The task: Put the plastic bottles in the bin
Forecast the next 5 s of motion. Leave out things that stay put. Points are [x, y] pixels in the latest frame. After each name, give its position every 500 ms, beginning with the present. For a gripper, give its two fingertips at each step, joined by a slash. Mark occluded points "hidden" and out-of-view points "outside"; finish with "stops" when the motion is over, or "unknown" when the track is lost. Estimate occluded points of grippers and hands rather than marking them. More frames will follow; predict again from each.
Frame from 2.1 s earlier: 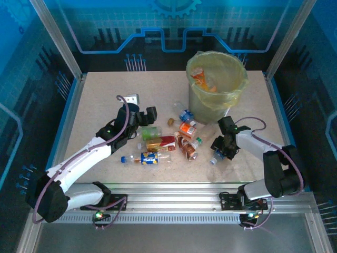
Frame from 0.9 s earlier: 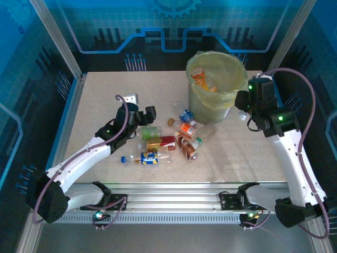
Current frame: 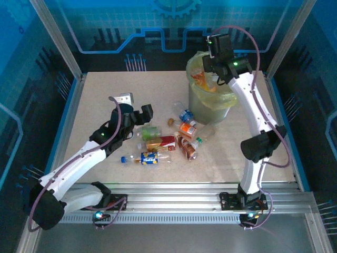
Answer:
clear bottle with light blue label: [220, 65] [217, 74] [217, 85] [219, 89] stops
robot's left gripper: [127, 107]/[147, 104] [122, 109]/[142, 105] [122, 109]/[142, 105] [121, 110]/[141, 106] [121, 111]/[141, 107] [112, 118]/[130, 110] [111, 124]/[126, 113] stops
robot's right gripper: [210, 59]/[223, 57] [209, 68]/[220, 67] [209, 77]/[222, 75] [207, 74]/[227, 72] [205, 64]/[228, 62] [189, 100]/[211, 93] [186, 135]/[200, 131] [182, 144]/[195, 140] [183, 148]/[193, 145] [182, 151]/[192, 148] [181, 154]/[193, 150]

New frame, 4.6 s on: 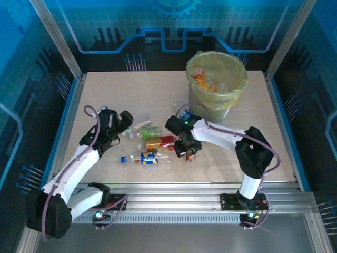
brown label bottle: [185, 147] [185, 145] [184, 142] [184, 140] [178, 104] [199, 61] [205, 65] [212, 70] [213, 77] [214, 88] [214, 90]
robot's left gripper: [112, 126]/[126, 115] [111, 126]/[126, 115] [111, 127]/[126, 116] [111, 126]/[126, 115] [112, 125]/[127, 114] [114, 125]/[128, 114] [114, 125]/[129, 114] [114, 125]/[129, 114] [114, 125]/[129, 114] [113, 126]/[128, 115] [109, 135]/[123, 122]
robot's right gripper: [181, 152]/[193, 148] [181, 154]/[193, 150] [182, 154]/[192, 151] [184, 148]/[193, 145] [176, 114]/[186, 111] [197, 72]/[208, 72] [210, 70]/[219, 71] [212, 78]/[221, 78] [210, 82]/[222, 82] [206, 82]/[225, 82] [207, 80]/[228, 80]

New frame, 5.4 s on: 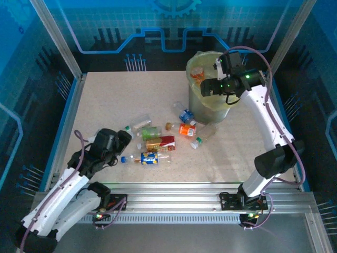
blue-capped bottle with blue and yellow label: [147, 158] [147, 158] [147, 158] [146, 160] [145, 164] [139, 156] [137, 133] [155, 91] [189, 57] [207, 59] [213, 75]
robot's left gripper: [115, 151]/[126, 136] [124, 167]/[135, 150] [131, 164]/[140, 148] [133, 165]/[140, 152] [133, 165]/[139, 154] [127, 157]/[133, 148] [122, 131]/[129, 124] [136, 81]/[146, 77] [177, 37]/[187, 37] [202, 41]/[211, 44] [211, 55]/[223, 61]
robot's right gripper: [206, 86]/[227, 86] [205, 89]/[225, 88] [203, 88]/[224, 88] [202, 89]/[222, 88] [201, 89]/[222, 88] [201, 90]/[221, 89] [205, 87]/[226, 87] [208, 72]/[230, 71] [220, 81]/[244, 82] [222, 93]/[245, 97] [225, 102]/[246, 107]

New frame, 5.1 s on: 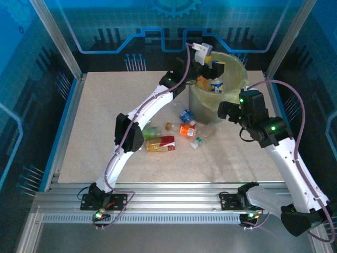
clear bottle with dark green neck label: [205, 135] [205, 135] [205, 135] [205, 135] [205, 135] [205, 135] [208, 137] [212, 138] [226, 130] [239, 105] [229, 77]
robot's left gripper: [210, 55]/[225, 62] [204, 47]/[221, 54] [175, 40]/[197, 45] [143, 80]/[163, 78] [125, 90]/[144, 85] [123, 94]/[142, 88] [123, 94]/[142, 89] [123, 95]/[142, 89] [122, 95]/[140, 89] stops
robot's right gripper: [226, 103]/[247, 110] [227, 110]/[248, 118] [219, 127]/[236, 137] [204, 133]/[220, 142] [199, 128]/[216, 137] [201, 125]/[217, 134] [206, 129]/[220, 137] [209, 133]/[218, 138] [220, 131]/[229, 136] [236, 93]/[248, 98] [222, 59]/[235, 60]

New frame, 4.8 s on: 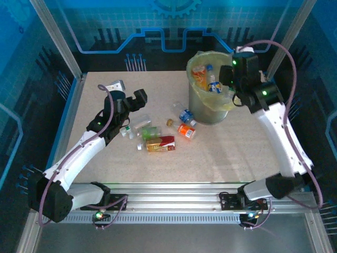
clear bottle with dark green neck label: [233, 79] [223, 75] [218, 77] [218, 83] hidden hidden hidden hidden hidden hidden hidden
robot's left gripper: [122, 97]/[140, 90] [122, 99]/[140, 92] [121, 98]/[140, 92] [121, 99]/[140, 92] [120, 100]/[139, 93] [110, 115]/[127, 106] [101, 128]/[116, 115] [99, 129]/[113, 116] [96, 133]/[110, 119] stops
robot's right gripper: [228, 67]/[241, 69] [217, 58]/[229, 59] [206, 70]/[220, 72] [204, 68]/[219, 70] [201, 68]/[218, 69] [180, 90]/[202, 83] [168, 129]/[184, 114] [157, 146]/[166, 129] [153, 148]/[160, 131] [153, 150]/[160, 133] [156, 154]/[162, 139]

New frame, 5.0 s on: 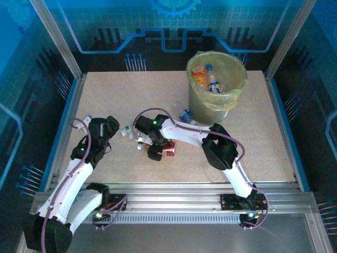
red and gold label bottle: [157, 148] [155, 152] [154, 154] [163, 137] [178, 109] [193, 80] [203, 71] [209, 73] [216, 76] [220, 82] [223, 85]
robot's right gripper: [156, 154]/[162, 139] [153, 159]/[159, 145] [151, 161]/[156, 147] [149, 156]/[153, 148] [149, 132]/[154, 123] [180, 79]/[189, 73] [207, 55]/[218, 56] [209, 64]/[218, 66] [207, 73]/[219, 77] [208, 70]/[227, 75] [208, 65]/[229, 69]

